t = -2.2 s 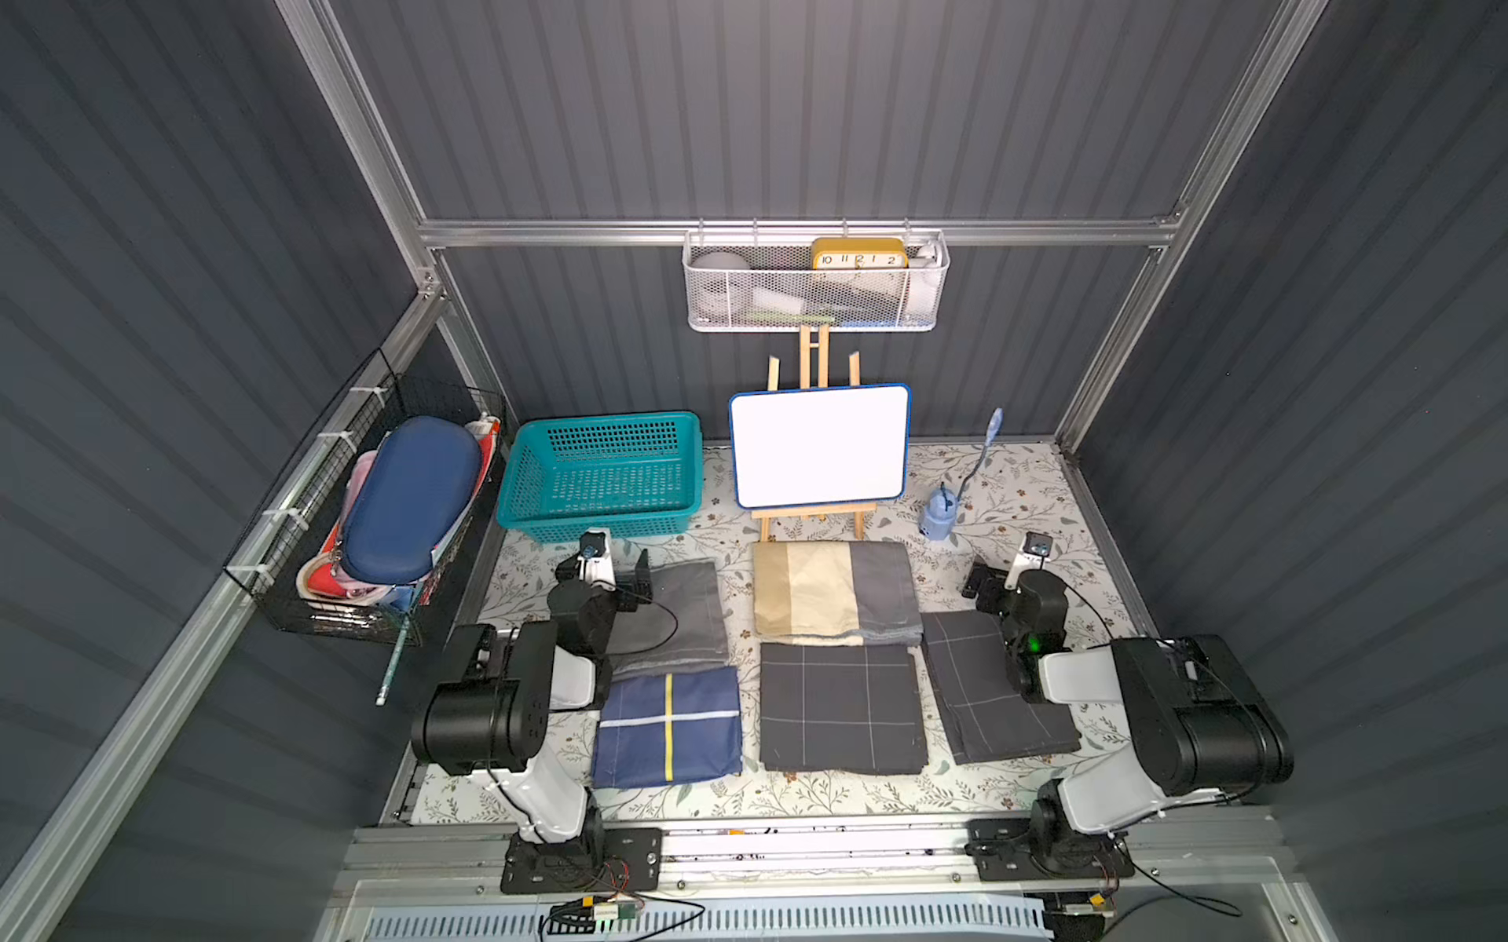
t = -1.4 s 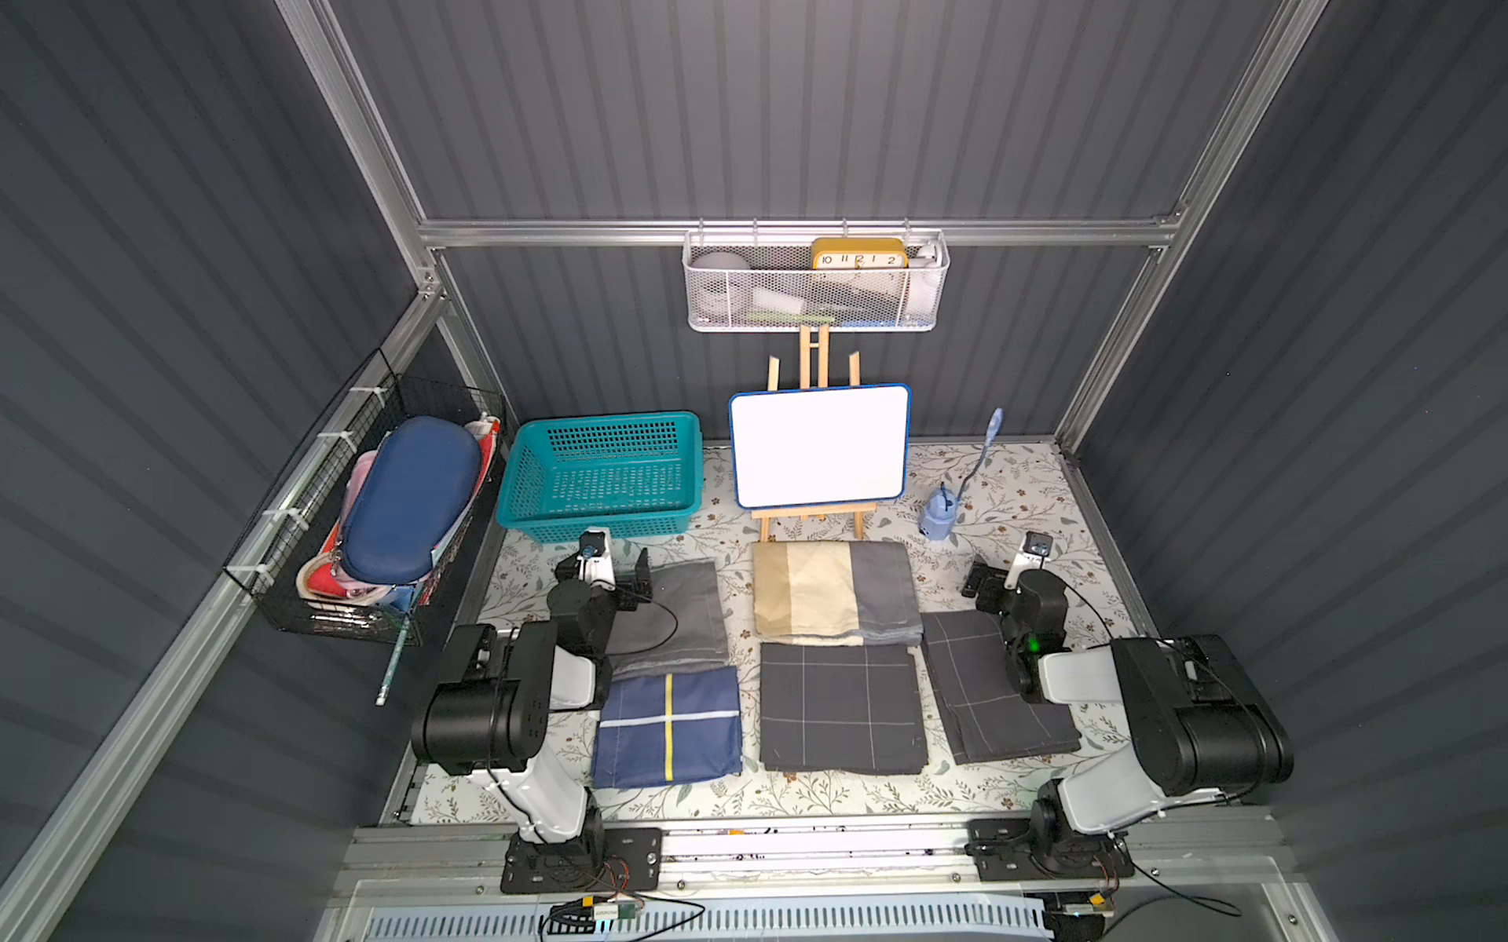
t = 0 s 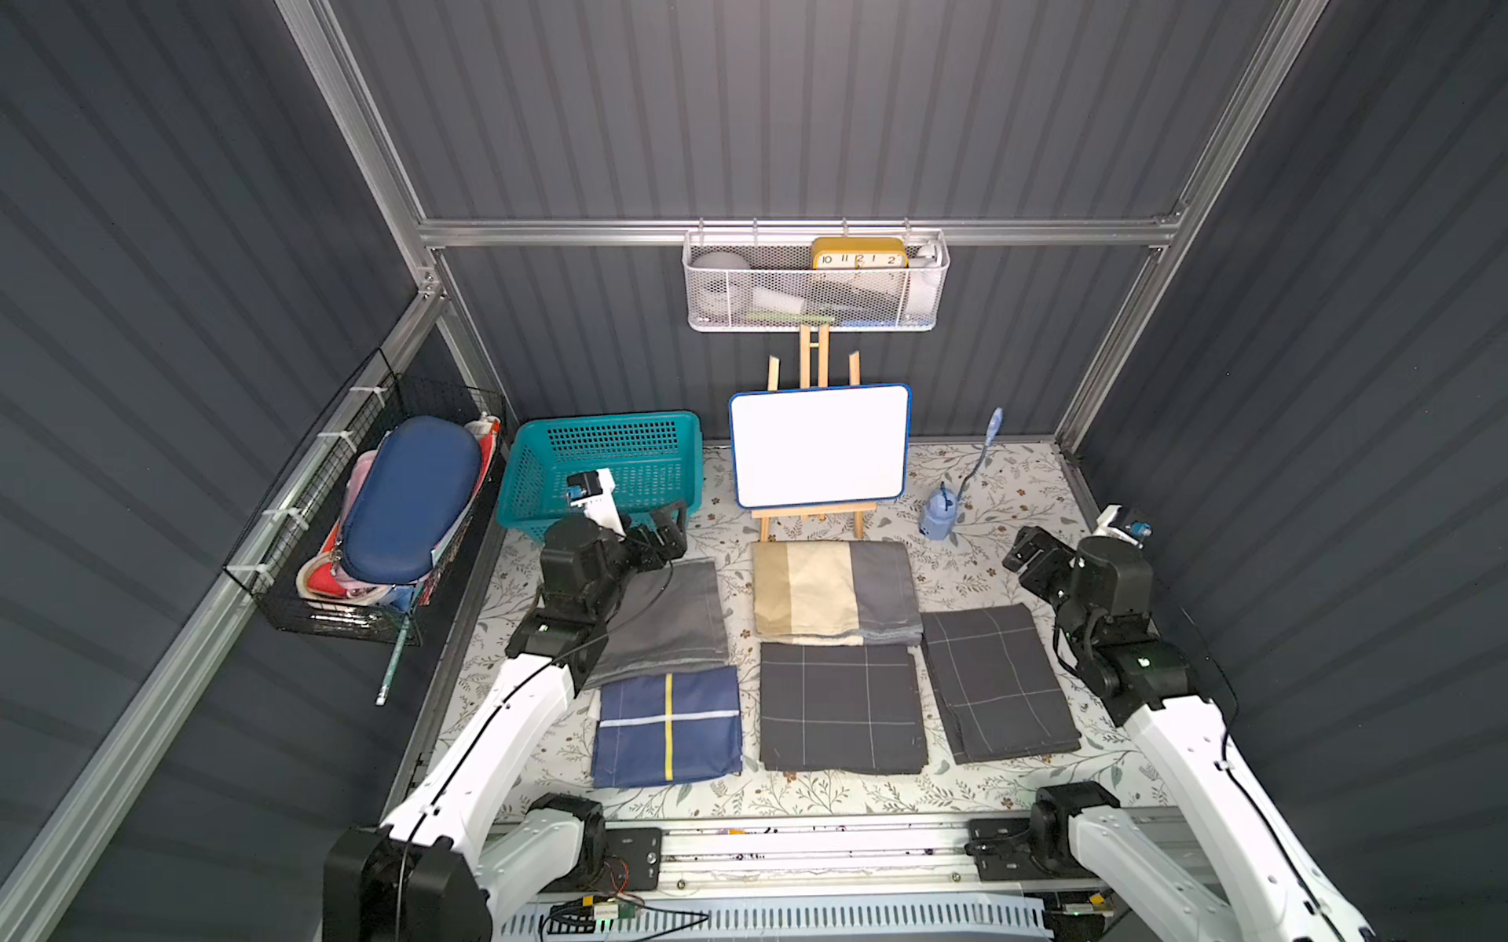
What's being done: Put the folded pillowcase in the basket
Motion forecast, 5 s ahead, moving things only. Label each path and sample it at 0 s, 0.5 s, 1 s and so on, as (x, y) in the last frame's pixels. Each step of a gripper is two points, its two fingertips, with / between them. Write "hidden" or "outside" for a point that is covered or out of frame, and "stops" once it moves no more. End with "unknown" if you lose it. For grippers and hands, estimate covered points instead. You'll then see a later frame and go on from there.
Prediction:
dark grey checked pillowcase: (997, 683) (997, 683) (990, 679) (959, 657) (966, 657) (966, 657) (966, 656) (964, 651) (967, 642) (945, 600) (887, 539)
robot's left gripper: (629, 515)/(681, 504) (760, 561)/(805, 566) (825, 598)/(870, 611) (878, 607)/(907, 618) (899, 620)/(926, 630) (900, 641)/(931, 654) (895, 629)/(927, 642) (917, 625)/(937, 633) (932, 626)/(936, 627) (956, 578)/(960, 580) (862, 511)/(866, 511)
robot's right gripper: (1022, 533)/(1079, 564) (941, 621)/(990, 647) (934, 644)/(978, 674) (925, 609)/(965, 641) (993, 614)/(1029, 653) (987, 629)/(1022, 668) (990, 637)/(1025, 675) (985, 639)/(1011, 669) (990, 644)/(1001, 656) (1004, 608)/(1011, 616) (913, 525)/(918, 528)

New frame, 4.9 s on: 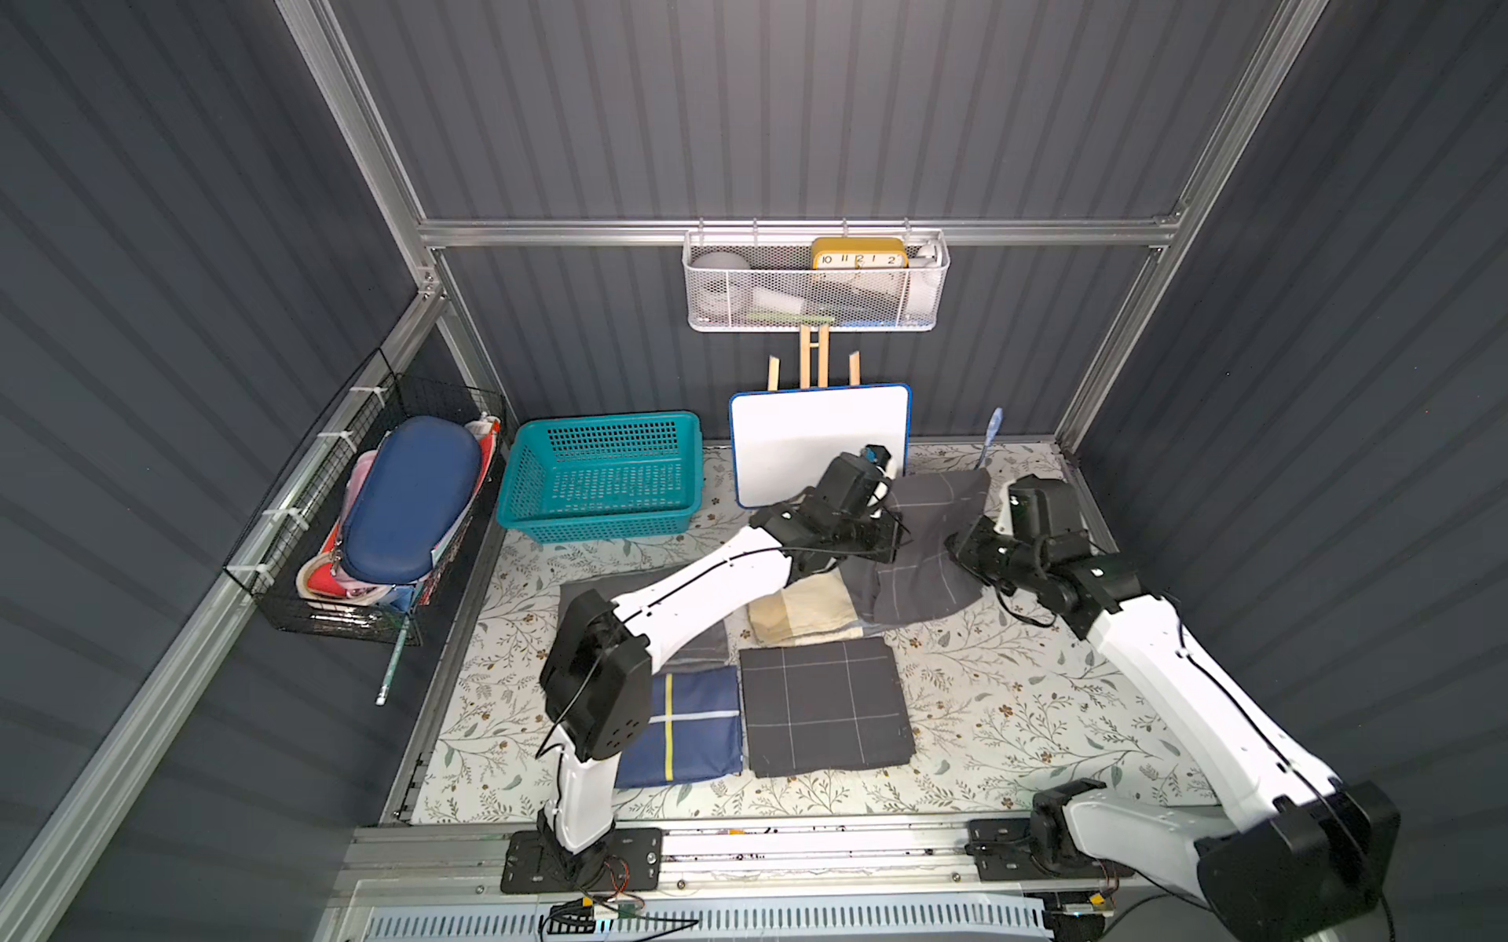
dark grey checked pillowcase: (914, 549) (779, 499) (680, 466) (651, 469) (652, 484) (663, 492) (674, 500) (656, 495) (647, 499) stops
teal plastic basket: (603, 476) (603, 476) (603, 476) (603, 476) (607, 480) (617, 490) (627, 500) stops
robot's left gripper: (893, 526)/(896, 527) (739, 474)/(743, 474) (641, 453)/(645, 451) (626, 449)/(630, 448) (638, 477)/(642, 475) (663, 500)/(666, 499) (674, 510)/(677, 509) (622, 478)/(625, 477) (610, 503)/(613, 502) (610, 507)/(613, 506) (607, 523)/(617, 518)
robot's right gripper: (945, 540)/(951, 543) (785, 482)/(790, 484) (686, 457)/(691, 458) (664, 468)/(666, 468) (672, 488)/(674, 488) (696, 492)/(698, 491) (710, 498)/(712, 498) (668, 495)/(671, 495) (665, 506)/(668, 505) (664, 505)/(684, 503) (675, 463)/(699, 461)

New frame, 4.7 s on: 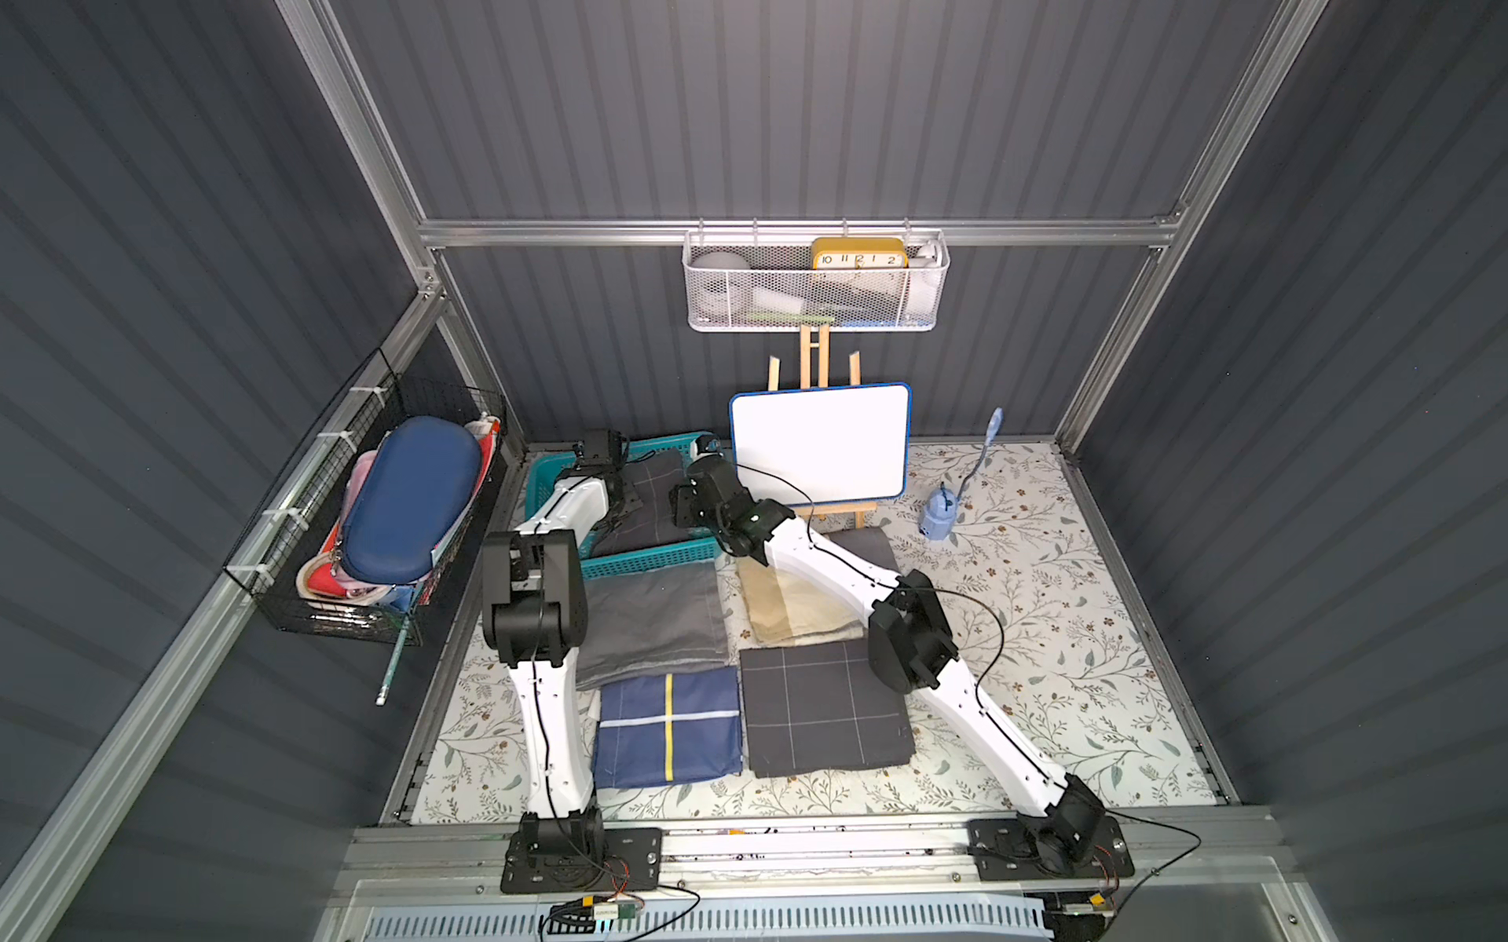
robot's left gripper: (611, 510)/(615, 509) (593, 523)/(618, 511) (613, 472)/(646, 458) (606, 517)/(637, 503) (593, 506)/(627, 493) (622, 494)/(653, 482) (607, 495)/(640, 484) (651, 459)/(703, 449) (728, 575)/(778, 569) (751, 589)/(800, 581) (749, 593)/(797, 585)
robot's right gripper: (670, 494)/(692, 492) (680, 459)/(704, 457) (716, 482)/(742, 478) (730, 498)/(757, 493) (745, 511)/(773, 506) (772, 521)/(801, 516) (798, 547)/(828, 542) (878, 539)/(911, 539) (879, 584)/(910, 584) (852, 578)/(881, 579) (885, 606)/(915, 610)

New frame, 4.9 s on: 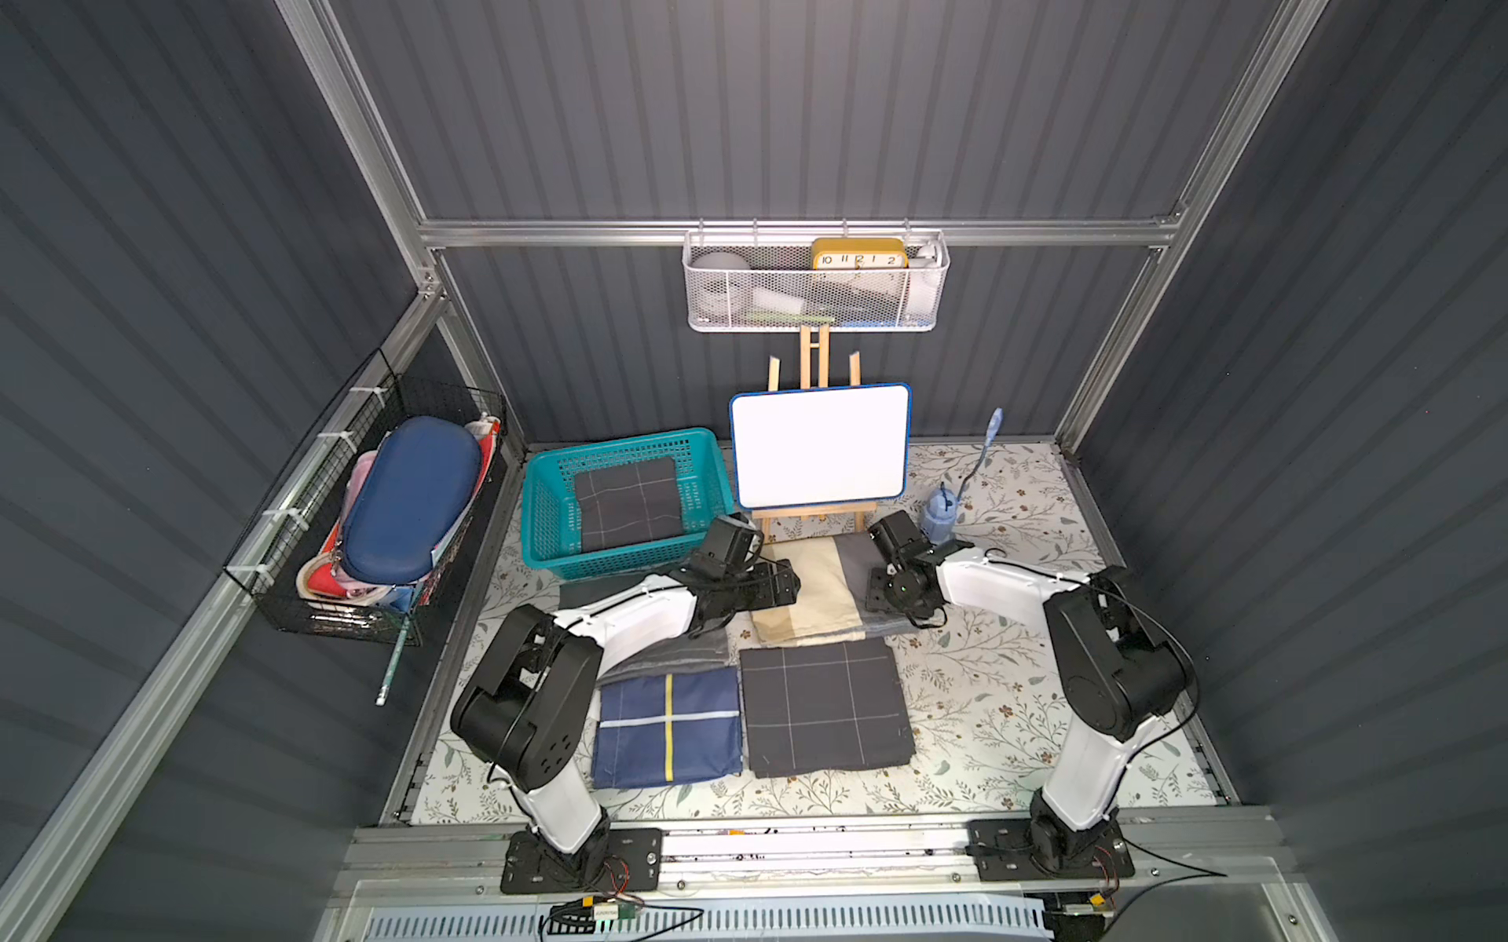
beige and grey striped pillowcase: (829, 586) (850, 594) (855, 596) (855, 596) (855, 598) (850, 572) (821, 509) (753, 456) (683, 449) (642, 462) (635, 485)
robot's left gripper: (748, 591)/(797, 583) (753, 596)/(802, 590) (773, 590)/(820, 588) (791, 585)/(829, 585) (803, 592)/(815, 592) (803, 576)/(806, 576) (762, 496)/(765, 496) (678, 437)/(681, 436) (612, 450)/(616, 449) (584, 463)/(587, 462) (587, 489)/(589, 488)
robot's right gripper: (874, 600)/(904, 603) (907, 600)/(944, 608) (924, 594)/(956, 610) (898, 590)/(922, 604) (909, 602)/(911, 604) (904, 587)/(907, 588) (867, 498)/(870, 498) (800, 445)/(803, 445) (718, 442)/(721, 442) (682, 463)/(685, 462) (664, 482)/(667, 481)

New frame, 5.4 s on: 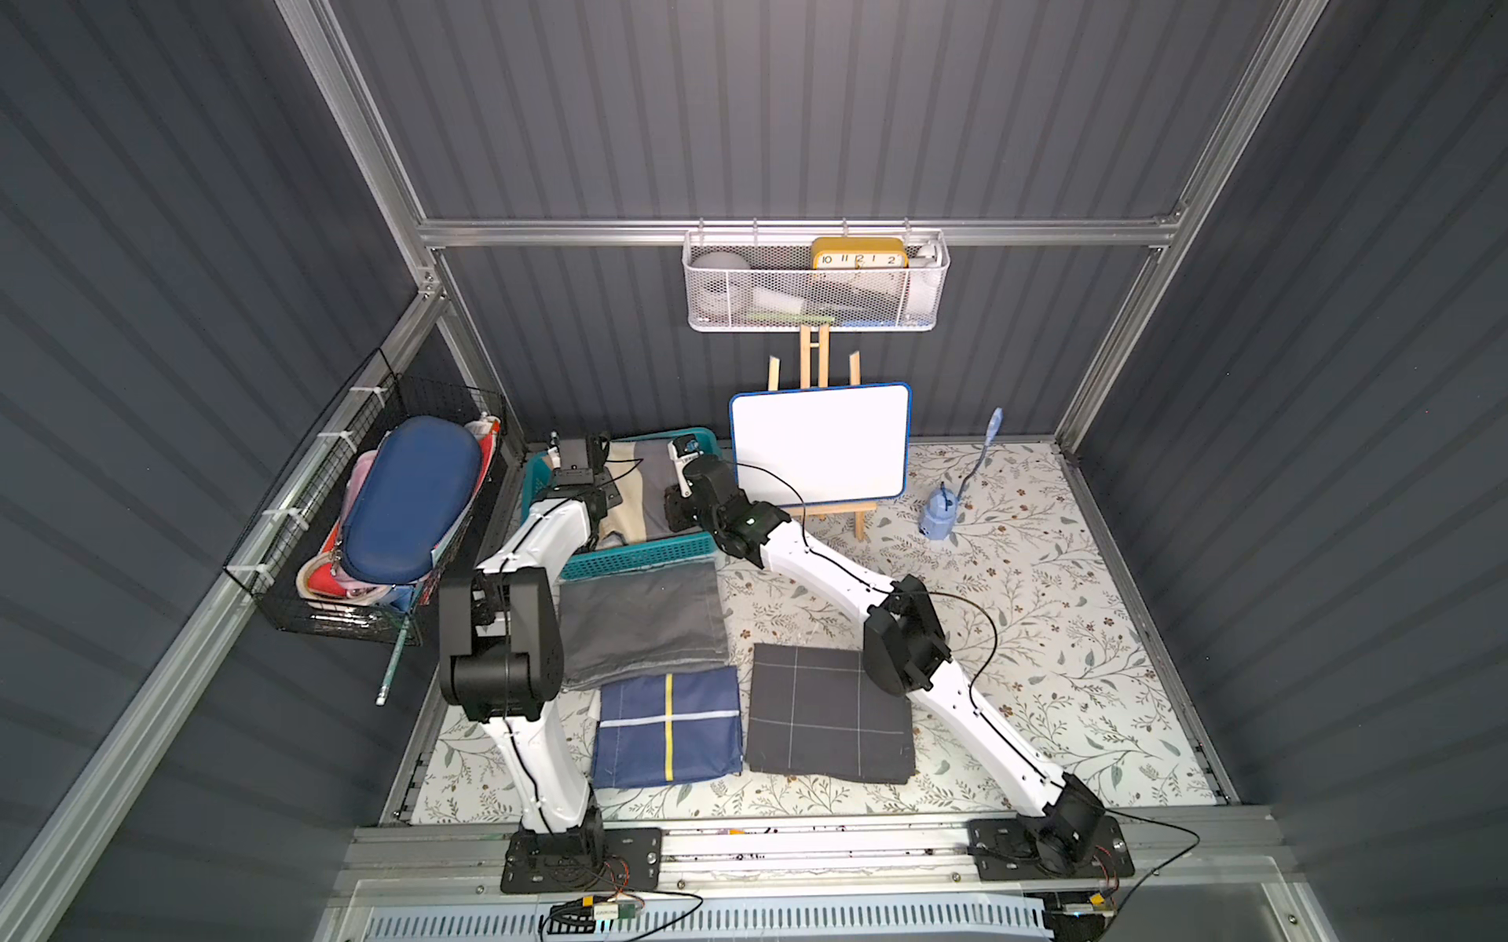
dark grey checked pillowcase: (829, 711) (829, 711) (829, 711) (829, 711) (829, 711) (829, 711) (829, 711) (829, 711) (829, 711) (828, 703) (822, 680)
robot's left gripper: (581, 493)/(584, 492) (588, 504)/(590, 503) (580, 505)/(594, 499) (565, 476)/(596, 460) (602, 518)/(633, 502) (578, 521)/(612, 500) (575, 506)/(622, 479) (686, 567)/(736, 556) (679, 562)/(731, 550) (693, 571)/(743, 558) (704, 582)/(752, 570)
robot's right gripper: (666, 493)/(668, 491) (668, 495)/(672, 494) (661, 498)/(683, 489) (658, 462)/(687, 453) (656, 508)/(682, 498) (665, 504)/(692, 496) (691, 486)/(722, 477) (797, 620)/(830, 607) (803, 694)/(837, 677) (819, 660)/(853, 647) (815, 617)/(848, 604)

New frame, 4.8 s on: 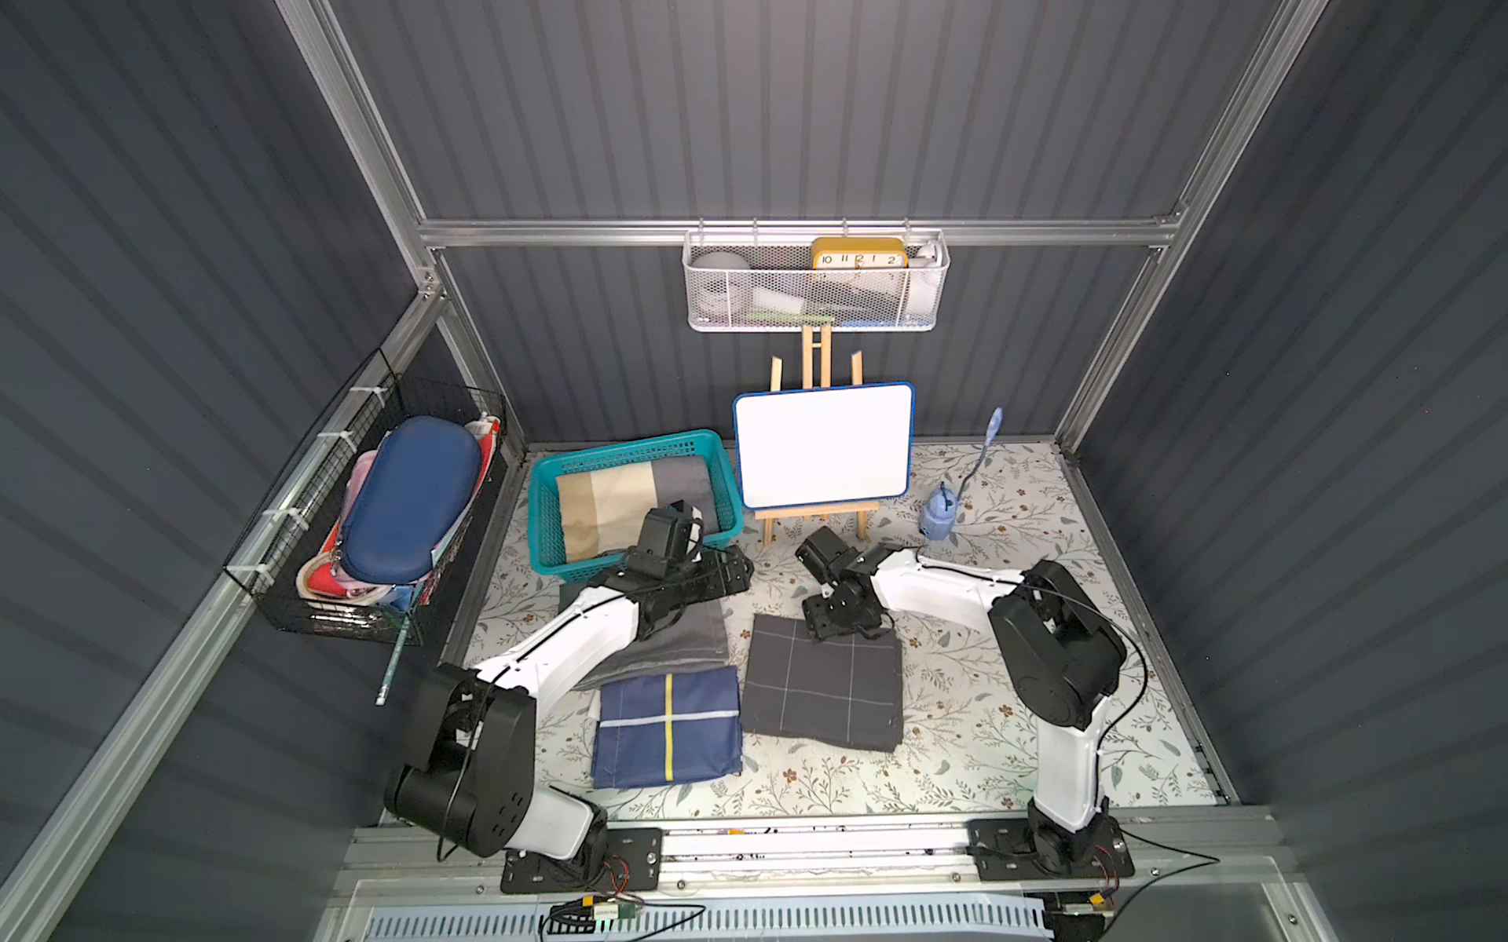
dark grey checked pillowcase: (822, 681) (822, 678) (822, 678) (816, 633) (812, 612) (811, 612) (818, 616) (818, 606) (794, 539) (716, 464) (657, 471)
robot's left gripper: (700, 579)/(749, 567) (719, 596)/(768, 588) (711, 592)/(762, 584) (720, 599)/(769, 591) (730, 578)/(779, 576) (738, 578)/(779, 577) (767, 586)/(789, 587) (781, 579)/(784, 579) (750, 509)/(753, 509) (678, 442)/(682, 441) (605, 451)/(609, 450)
robot's right gripper: (816, 630)/(849, 619) (812, 600)/(847, 586) (824, 675)/(859, 661) (811, 606)/(845, 600) (853, 616)/(890, 613) (860, 624)/(895, 630) (857, 624)/(880, 630) (865, 615)/(868, 616) (833, 538)/(837, 538) (742, 460)/(746, 460) (690, 460)/(693, 459)

